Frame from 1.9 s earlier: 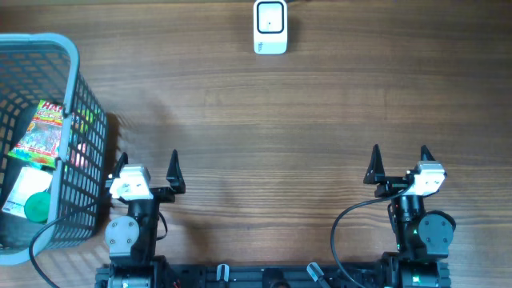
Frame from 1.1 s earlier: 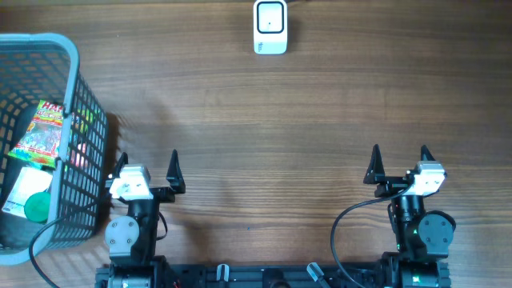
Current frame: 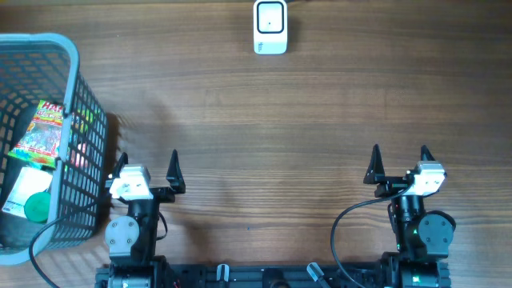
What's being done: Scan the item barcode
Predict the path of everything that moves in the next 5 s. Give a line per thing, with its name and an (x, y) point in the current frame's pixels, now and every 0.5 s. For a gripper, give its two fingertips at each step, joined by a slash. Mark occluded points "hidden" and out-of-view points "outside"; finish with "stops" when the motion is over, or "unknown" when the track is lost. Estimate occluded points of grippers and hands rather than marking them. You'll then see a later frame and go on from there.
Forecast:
robot's left gripper: (123, 153)/(167, 151) (123, 153)/(167, 151) (123, 153)/(167, 151) (139, 148)/(184, 156) (142, 116)/(189, 131) (2, 126)/(47, 83) outside (28, 225)/(35, 180) (49, 225)/(57, 191) outside (188, 96)/(211, 78)

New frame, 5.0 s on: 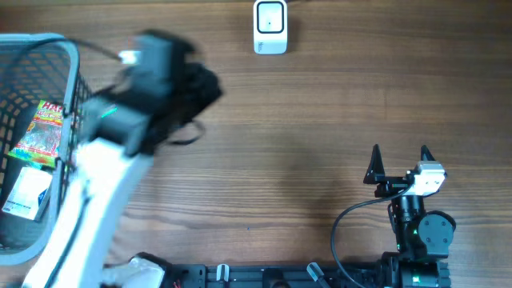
Haribo candy bag: (46, 134) (46, 134) (46, 134) (46, 134) (46, 134) (46, 134) (8, 50) (224, 97) (333, 127) stops
robot's left gripper: (188, 96)/(211, 78) (274, 141)/(280, 119) (292, 140)/(298, 103) outside (17, 156)/(31, 114) (46, 152)/(56, 121) outside (286, 73)/(286, 73) (320, 131)/(344, 139) (202, 25)/(250, 23) outside

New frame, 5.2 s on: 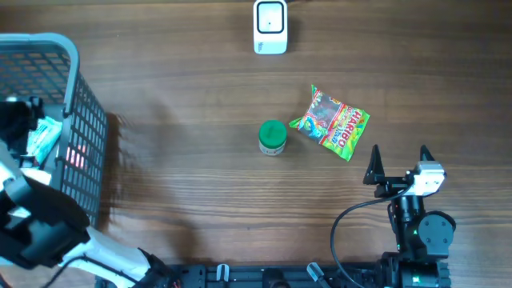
small pink pack: (76, 156) (76, 156) (76, 156) hidden (29, 74) hidden (245, 151) stops
robot's left gripper: (30, 160)/(39, 119) (87, 171)/(94, 135) (73, 172)/(81, 138) (59, 160)/(62, 150) (81, 73)/(88, 56) (229, 140)/(242, 130) (160, 114)/(193, 82) outside (44, 138)/(18, 107) (49, 155)/(27, 131) (30, 142)/(28, 138)

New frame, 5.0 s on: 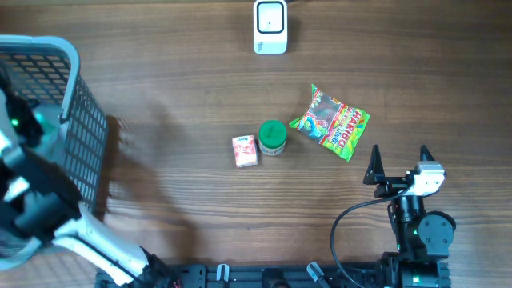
teal wipes pack: (36, 136) (108, 88) (198, 166) stops
white and blue packet: (22, 196) hidden (22, 196) hidden hidden (22, 196) (22, 196) hidden hidden hidden (26, 94)
robot's left gripper: (30, 142)/(28, 138) (106, 96)/(108, 88) (209, 147)/(213, 142) (180, 130)/(193, 112) outside (13, 187)/outside (25, 185)/outside (36, 190)/(6, 172) (37, 193)/(14, 180) (36, 183)/(21, 170) outside

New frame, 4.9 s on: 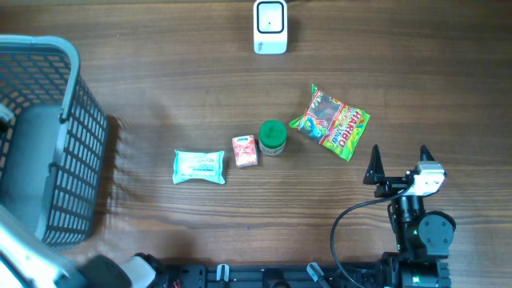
white and blue packet: (2, 114) (156, 69) (285, 113) (307, 166) (307, 166) (307, 166) (307, 166) (307, 166) (308, 170) (308, 175) (309, 180)
robot's left gripper: outside (173, 63)/(173, 31) (311, 122)/(333, 111) (299, 131)/(338, 131) outside outside outside/(22, 19) outside outside outside outside
robot's right gripper: (376, 146)/(421, 146) (376, 146)/(421, 146) (376, 146)/(421, 146) (376, 146)/(421, 146) (376, 146)/(421, 146) (377, 145)/(420, 146) (337, 162)/(345, 168) (334, 177)/(349, 189) (335, 161)/(368, 172) (293, 166)/(329, 182) (296, 175)/(318, 177)

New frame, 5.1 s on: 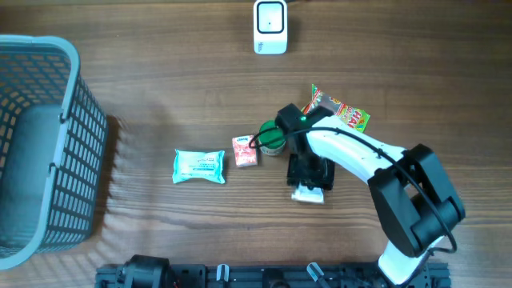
green-lidded jar: (273, 138) (272, 136) (271, 134) (270, 133) hidden (264, 115) stops
white and blue packet: (309, 181) (279, 176) (249, 171) (219, 166) (218, 214) (218, 214) hidden (218, 218) (214, 225) (228, 182) (243, 138)
robot's right gripper: (300, 187)/(322, 189) (242, 181)/(255, 195) (215, 118)/(219, 132) (210, 149)/(221, 172) (205, 161)/(233, 189) (220, 202)/(238, 161) (222, 237)/(209, 197) (214, 233)/(200, 198) (209, 231)/(205, 212) (204, 170)/(212, 156) (235, 108)/(247, 97)

